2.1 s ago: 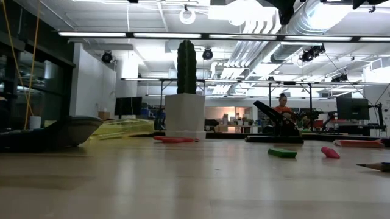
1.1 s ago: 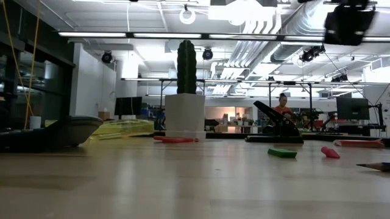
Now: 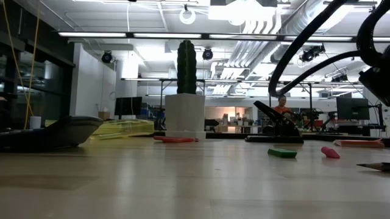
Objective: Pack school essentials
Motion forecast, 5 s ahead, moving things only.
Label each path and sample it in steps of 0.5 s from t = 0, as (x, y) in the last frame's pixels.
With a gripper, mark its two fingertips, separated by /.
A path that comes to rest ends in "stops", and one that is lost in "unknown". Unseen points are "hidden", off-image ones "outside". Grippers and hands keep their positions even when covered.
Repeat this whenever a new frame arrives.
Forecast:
black pencil with pink eraser cap: (383, 167) (385, 163) (386, 159) (362, 132) (298, 70) (245, 33) (217, 20) (201, 20) (186, 25) (164, 26) (138, 25)
robot's left gripper: outside outside outside outside outside outside outside (206, 4)/outside (206, 2)/(206, 1) (167, 8)/(167, 8) outside
robot's right gripper: outside outside outside outside (307, 59)/(307, 59) (233, 29)/(233, 29) (211, 17)/(211, 17) (199, 15)/(199, 15) (198, 16)/(198, 16) outside/(220, 9) outside

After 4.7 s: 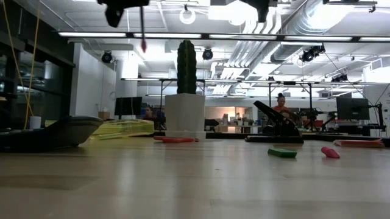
black pencil with pink eraser cap: (142, 20) (136, 28) (132, 61) (128, 102) (125, 130) stops
robot's left gripper: (148, 2)/(148, 2) (139, 0)/outside (139, 58)/(139, 58) (142, 110)/(142, 110) (138, 115)/(142, 114) (149, 69)/(155, 63) outside outside (100, 5)/outside outside outside
robot's right gripper: outside outside outside/(237, 1) outside/(239, 12) outside/(239, 13) outside/(239, 13) outside/(238, 7) outside/(238, 7) outside/(238, 7) outside/(239, 11) outside/(239, 12)

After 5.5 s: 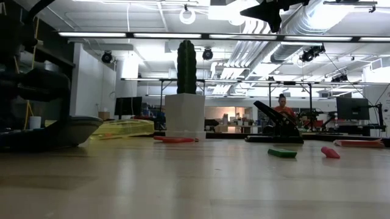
scissors with grey-blue handles: hidden hidden hidden hidden hidden hidden (141, 74) (132, 103) (126, 120) (124, 128) (124, 131)
robot's left gripper: outside outside outside outside (181, 3)/(181, 2) (173, 24)/(173, 24) (135, 76)/(136, 76) (111, 121)/(112, 121) (105, 132)/(106, 132) (104, 133)/(107, 133) (113, 118)/(121, 116)
robot's right gripper: outside/(239, 14) outside/(239, 14) outside/(239, 15) outside/(239, 12) outside/(237, 1) outside/(237, 1) outside/(237, 5) stops

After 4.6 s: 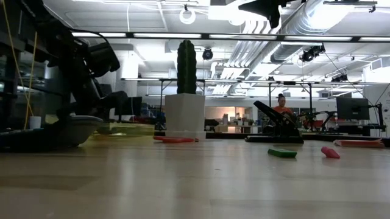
robot's left gripper: (104, 133)/(108, 133) (120, 110)/(128, 107) (146, 106)/(151, 105) (160, 119)/(160, 119) (161, 120)/(161, 120) (154, 124)/(154, 124) (160, 117)/(160, 117) (160, 108)/(160, 108) (163, 115)/(163, 115) (160, 124)/(160, 124) (149, 123)/(149, 123)

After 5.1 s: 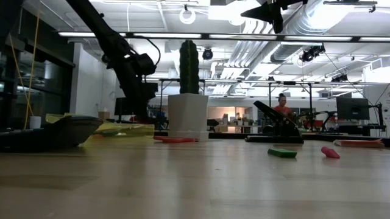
small pink eraser: (330, 153) (330, 153) (330, 153) (330, 153) (330, 153) (330, 153) (330, 153) (330, 153) (330, 153) (334, 153) (328, 139)
robot's left gripper: (146, 122)/(146, 122) (140, 119)/(140, 119) (144, 121)/(144, 121) (132, 131)/(132, 131) (141, 111)/(141, 111) (157, 32)/(157, 32) outside stops
robot's right gripper: (237, 0)/(240, 15) (237, 2)/(240, 16) (237, 2)/(240, 16) (237, 2)/(240, 16) (237, 3)/(240, 16) outside/(239, 14) outside/(239, 12) (288, 55)/(297, 73) (324, 137)/(350, 144) (320, 160)/(347, 163) (339, 160)/(340, 160)

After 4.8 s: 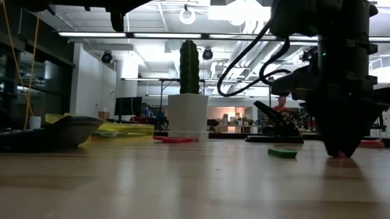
small pink eraser: (339, 153) (311, 118) (283, 83) hidden hidden hidden hidden hidden hidden hidden hidden
robot's left gripper: outside outside outside (156, 6)/(156, 5) (171, 10)/outside (206, 9)/(210, 6) (211, 4)/(213, 2) outside outside outside outside
robot's right gripper: (334, 160)/(344, 160) (336, 145)/(337, 145) (293, 86)/(293, 86) (237, 32)/(237, 32) (224, 9)/(224, 9) (203, 15)/(203, 15) (203, 3)/(203, 4) (203, 0)/(203, 0) outside/(203, 8) outside/(218, 4) outside

